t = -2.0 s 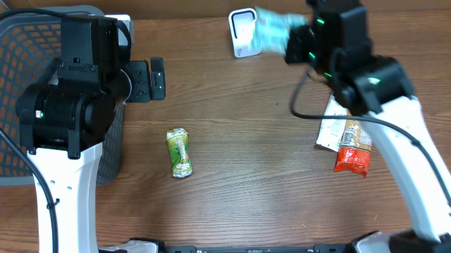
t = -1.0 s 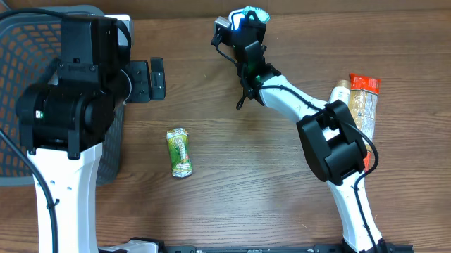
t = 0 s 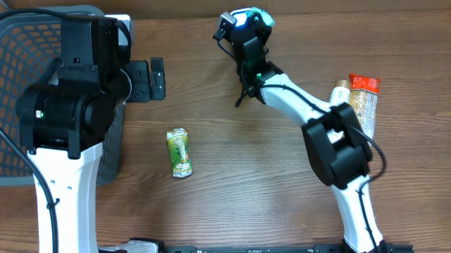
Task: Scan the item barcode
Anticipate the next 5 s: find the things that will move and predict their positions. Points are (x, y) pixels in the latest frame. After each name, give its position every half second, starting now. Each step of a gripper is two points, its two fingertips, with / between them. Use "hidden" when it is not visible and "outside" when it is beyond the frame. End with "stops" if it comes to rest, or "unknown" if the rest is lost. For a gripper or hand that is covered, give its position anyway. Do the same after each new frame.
teal wipes packet: (259, 18) (324, 68) (356, 118) (366, 124) stops
green snack pouch: (179, 153) (179, 153) (179, 153) (179, 153) (179, 153) (179, 153) (179, 153) (197, 146) (227, 134) (245, 128) (272, 123)
right gripper: (254, 16)/(259, 15) (329, 69)/(331, 63) (361, 103)/(364, 96) (327, 98)/(331, 81) (200, 131)/(210, 114) (189, 141)/(203, 130) (178, 152)/(196, 145) (192, 149)/(209, 145) (222, 137)/(236, 134) (240, 131)/(252, 128) (264, 131)/(275, 123)

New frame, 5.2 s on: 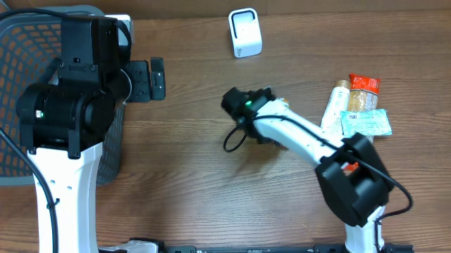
green snack pouch: (283, 122) (286, 124) (285, 124) (283, 125) (284, 126) (274, 135) (230, 147) (245, 148) (245, 148) (245, 148) (262, 139)
right gripper: (273, 131)/(285, 122) (240, 153)/(258, 135) (258, 141)/(276, 126) (273, 131)/(290, 120) (275, 131)/(291, 124) (266, 135)/(279, 130) (228, 141)/(241, 136) (259, 139)/(283, 136) (257, 127)/(284, 123) (244, 151)/(263, 142) (257, 147)/(270, 141)

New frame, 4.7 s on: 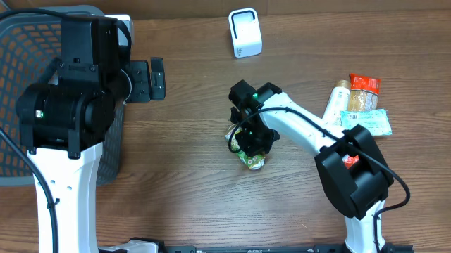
green snack pouch: (246, 146) (272, 134) (251, 145) (251, 147) (259, 144) (272, 138) (268, 142) (256, 147) (256, 148) (256, 150) hidden
right gripper: (244, 150)/(258, 142) (265, 145)/(278, 140) (240, 172)/(256, 163) (244, 147)/(265, 142) (253, 140)/(273, 136) (265, 145)/(280, 140) (250, 164)/(261, 146) (238, 174)/(249, 149) (238, 171)/(265, 154) (237, 167)/(280, 160) (251, 172)/(287, 164)

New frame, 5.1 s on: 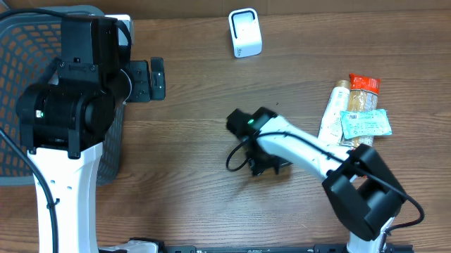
green snack pouch: hidden (268, 120) (268, 120) (266, 120) (260, 121) (253, 121) (249, 121) (249, 120) (251, 119) (251, 118) (255, 121)
right gripper: (255, 173)/(288, 165) (290, 117)/(310, 119) (267, 132)/(275, 112) (259, 130)/(266, 113) (253, 129)/(262, 120) (246, 128)/(259, 128) (242, 129)/(256, 133) (240, 133)/(256, 136) (237, 129)/(261, 135) (244, 127)/(261, 128) (248, 133)/(263, 128)

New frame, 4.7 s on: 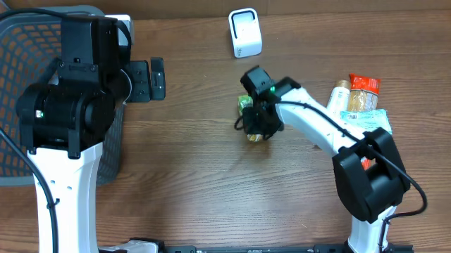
green snack pouch: (251, 118) (258, 123) (255, 129) (246, 134) (246, 135) (246, 136) (248, 110) (262, 74) (255, 11) (254, 18) (254, 22)
right gripper: (247, 126)/(261, 125) (250, 137)/(265, 129) (246, 139)/(262, 129) (239, 134)/(254, 126) (242, 140)/(256, 133) (245, 146)/(257, 139) (247, 124)/(259, 117) (258, 92)/(269, 84) (254, 23)/(262, 19) (254, 27)/(262, 23) (254, 30)/(263, 25)

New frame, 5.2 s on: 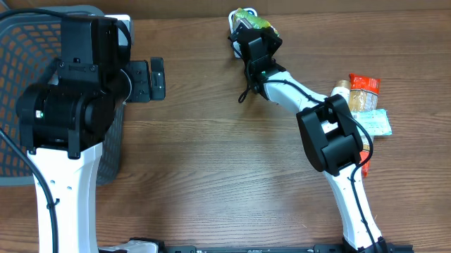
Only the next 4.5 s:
green snack pouch: (255, 22) (250, 25) (311, 74) (348, 103) stops
right gripper: (255, 30)/(264, 25) (251, 30)/(259, 25) (307, 75)/(317, 70) (343, 107)/(360, 102) (349, 118)/(379, 113) (355, 129)/(399, 125) (359, 124)/(409, 117) (363, 115)/(416, 104) (338, 133)/(386, 119) (325, 145)/(367, 133)

